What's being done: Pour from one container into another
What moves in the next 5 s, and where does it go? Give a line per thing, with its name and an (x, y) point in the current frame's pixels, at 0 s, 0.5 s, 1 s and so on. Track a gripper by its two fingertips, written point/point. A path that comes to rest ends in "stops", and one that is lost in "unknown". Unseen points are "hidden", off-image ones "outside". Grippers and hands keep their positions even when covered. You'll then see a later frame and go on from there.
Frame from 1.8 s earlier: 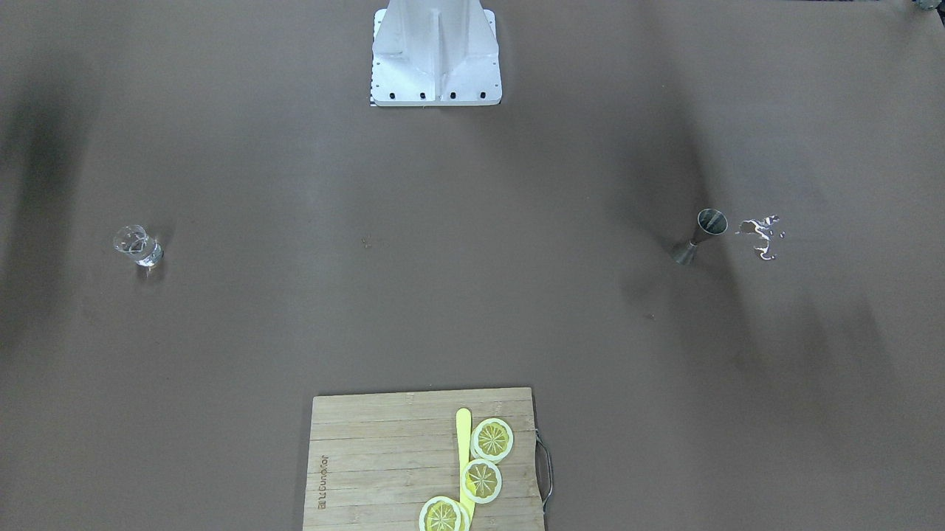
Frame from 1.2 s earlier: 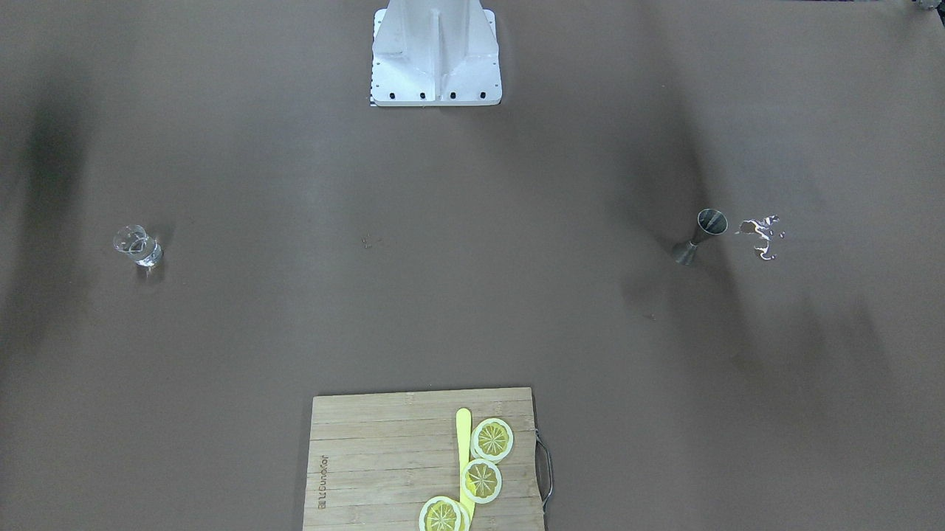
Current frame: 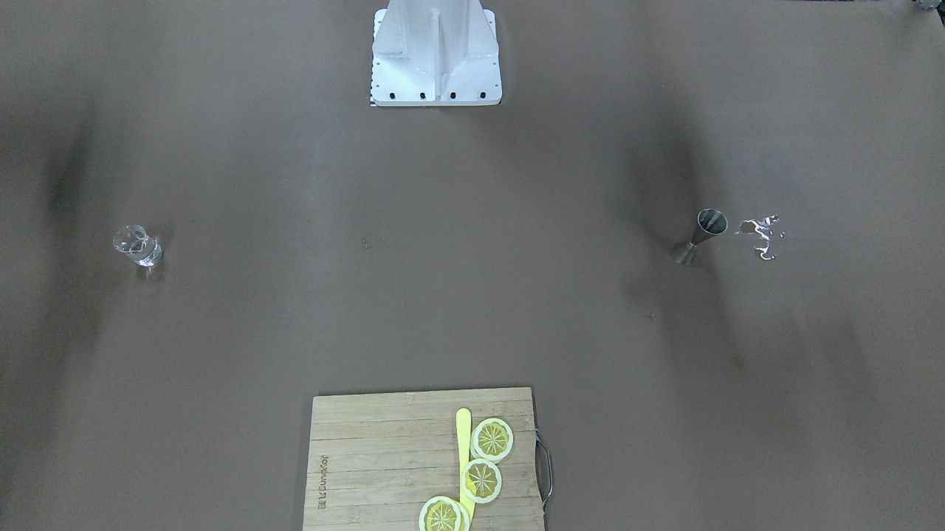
robot's left gripper: outside outside outside outside (941, 249)/(873, 258) (887, 246)/(820, 254) (847, 234)/(783, 243) (812, 221)/(753, 230) (780, 220)/(726, 227) (759, 219)/(709, 225) (745, 216)/(695, 221)
robot's right gripper: outside (28, 203)/outside (49, 184)/outside (56, 169)/outside (57, 169)/outside (74, 183)/(15, 204) (94, 191)/(36, 216) (107, 188)/(51, 217) (118, 198)/(64, 226) (129, 208)/(76, 235) (152, 208)/(101, 236)

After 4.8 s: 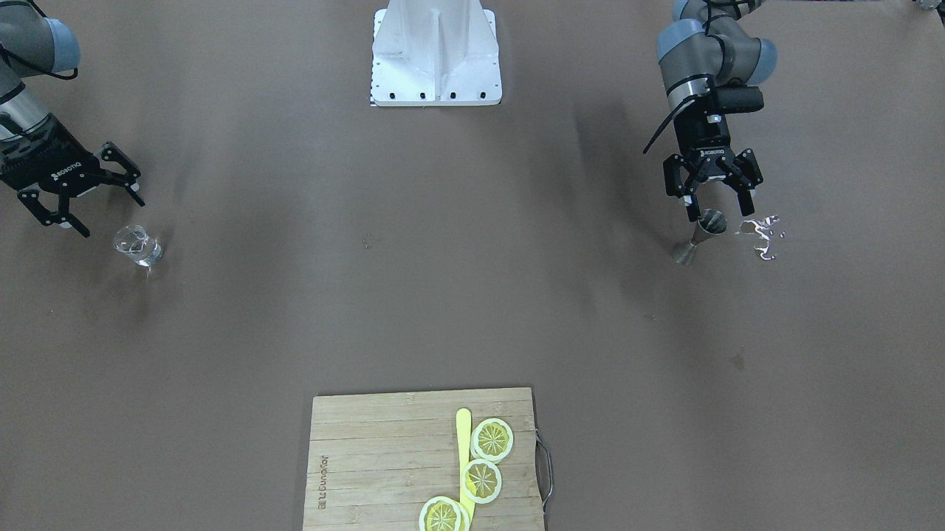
steel double-cone jigger: (700, 237) (700, 237) (700, 237) (700, 237) (700, 237) (700, 237) (699, 236) (698, 231) (696, 226) (670, 219) (634, 211)
robot's left gripper: (747, 216)/(698, 221) (740, 221)/(692, 226) (730, 231)/(682, 237) (723, 239)/(679, 245) (719, 244)/(681, 250) (717, 249)/(686, 254) (710, 253)/(694, 256) (706, 253)/(696, 254) (703, 245)/(692, 247) (686, 240)/(674, 241) (655, 237)/(643, 237)
robot's right gripper: (144, 208)/(92, 235) (155, 208)/(105, 238) (156, 211)/(107, 242) (157, 218)/(108, 248) (161, 228)/(113, 259) (155, 230)/(108, 263) (156, 237)/(108, 269) (157, 237)/(110, 270) (160, 239)/(113, 272) (162, 241)/(121, 272) (163, 243)/(128, 270)

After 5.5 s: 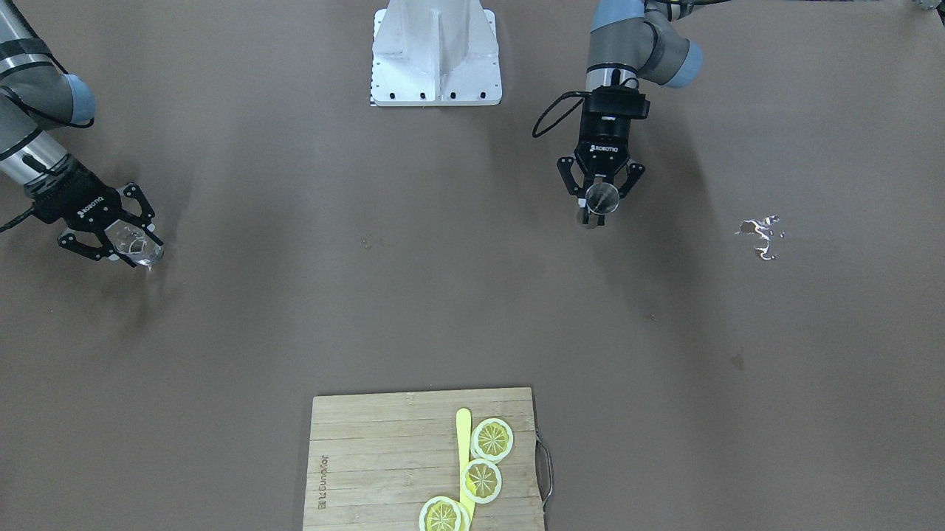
small clear glass cup: (139, 246) (132, 245) (125, 244) (125, 241) (149, 234) (173, 226) (211, 211) (253, 195) (288, 183) (305, 184) (316, 187)
steel double-cone jigger: (598, 204) (548, 204) (498, 205) (455, 206) (434, 209) (413, 213) (405, 216) (402, 218) (398, 221) (391, 223) (387, 222)
robot's left gripper: (600, 227)/(587, 226) (541, 221)/(529, 218) (492, 218)/(482, 213) (451, 232)/(444, 225) (423, 241)/(419, 233) (405, 234)/(403, 225) (400, 232)/(399, 223) (399, 236)/(398, 227) (393, 238)/(391, 229) (386, 240)/(385, 231) (382, 239)/(381, 230)
robot's right gripper: (161, 248)/(137, 266) (162, 246)/(139, 265) (156, 252)/(133, 272) (151, 246)/(126, 269) (173, 239)/(149, 264) (199, 231)/(175, 256) (228, 219)/(206, 244) (273, 198)/(253, 222) (310, 187)/(293, 211) (321, 188)/(307, 213) (330, 195)/(316, 220)

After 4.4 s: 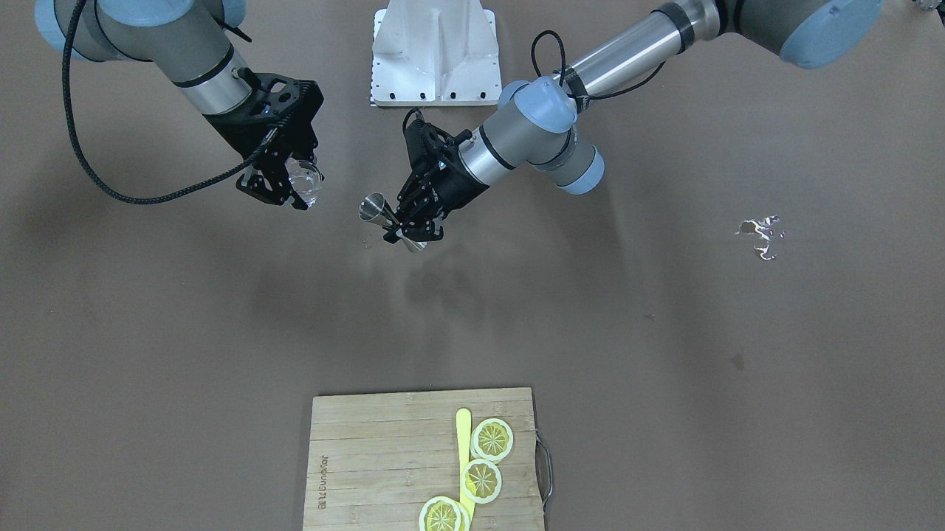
small clear glass cup: (303, 183) (314, 187) (325, 190) (330, 191) (334, 191) (337, 190) (340, 189) (342, 188) stops
robot's right gripper: (320, 187)/(306, 212) (328, 194)/(314, 219) (338, 198)/(323, 223) (342, 197)/(326, 222) (344, 195)/(329, 221) (345, 193)/(331, 219) (344, 191)/(330, 216) stops

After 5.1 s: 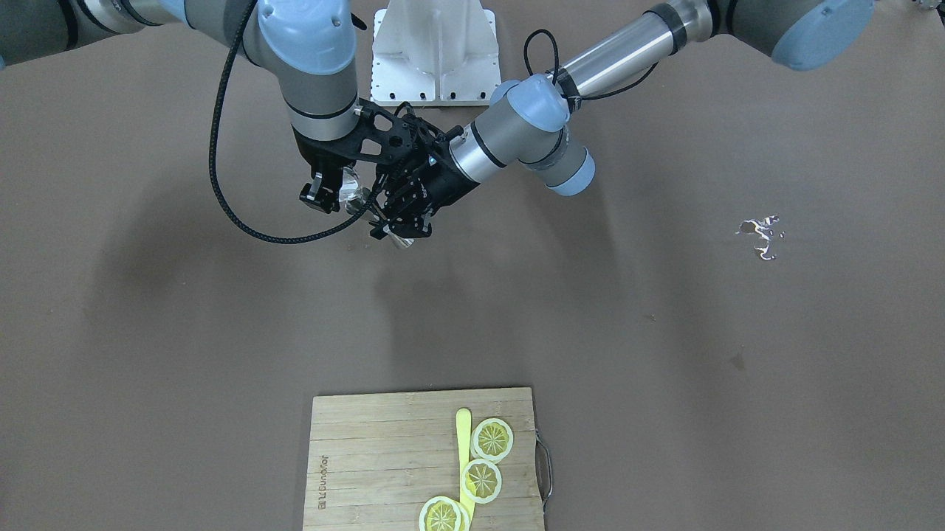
small clear glass cup: (350, 187) (344, 187) (334, 186) (268, 184) (206, 204) (145, 224) (107, 237) (93, 242) (79, 248) (71, 256) (70, 263)
steel double-cone jigger: (380, 218) (379, 218) (378, 217) (377, 214) (396, 206) (415, 199) (461, 199) (535, 207) (608, 215) (681, 228) (734, 243)
robot's left gripper: (374, 236)/(372, 226) (374, 236)/(373, 227) (373, 235)/(372, 225) (371, 232)/(370, 223) (372, 226)/(370, 216) (395, 219)/(392, 210) (444, 215)/(438, 206) (534, 220)/(522, 213) (626, 243)/(611, 239) (692, 262)/(676, 261) (742, 267)/(728, 268)
robot's right gripper: (348, 186)/(335, 212) (345, 187)/(332, 213) (337, 194)/(323, 220) (274, 193)/(256, 218) (198, 200)/(175, 224) (157, 229)/(131, 251) (132, 242)/(105, 263) (108, 248)/(81, 268) (100, 254)/(73, 273) (97, 263)/(71, 282) (97, 266)/(71, 286)

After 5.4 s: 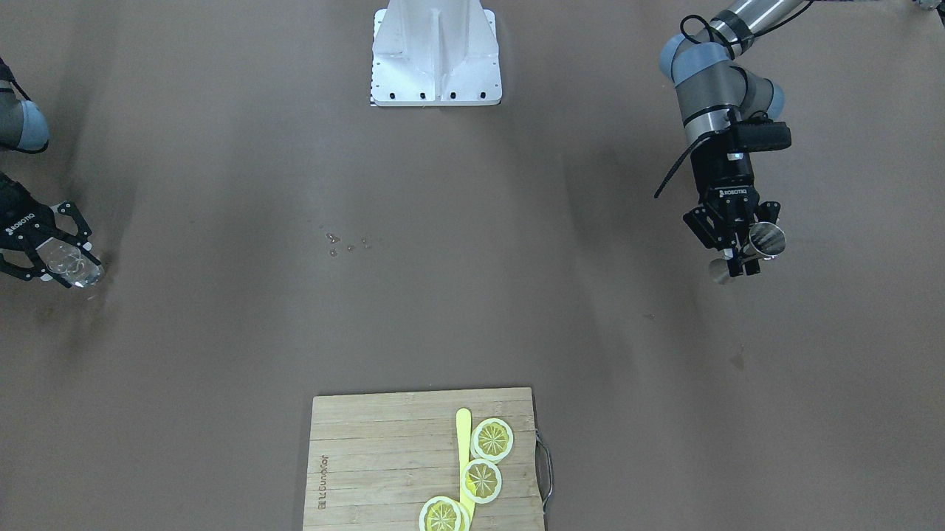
steel double-cone jigger: (747, 252) (758, 274) (755, 291) (752, 308) (746, 313) (742, 315) stops
robot's left gripper: (759, 281)/(746, 283) (768, 294)/(756, 297) (758, 318)/(748, 322) (759, 325)/(749, 329) (755, 329)/(745, 334) (754, 330)/(742, 336) (755, 329)/(737, 337) (763, 316)/(720, 336) (768, 314)/(723, 336) (773, 307)/(727, 329) (781, 292)/(733, 314)
robot's right gripper: (97, 267)/(71, 286) (95, 268)/(68, 287) (96, 264)/(60, 289) (97, 254)/(48, 290) (79, 243)/(29, 279) (32, 220)/outside outside outside outside outside outside

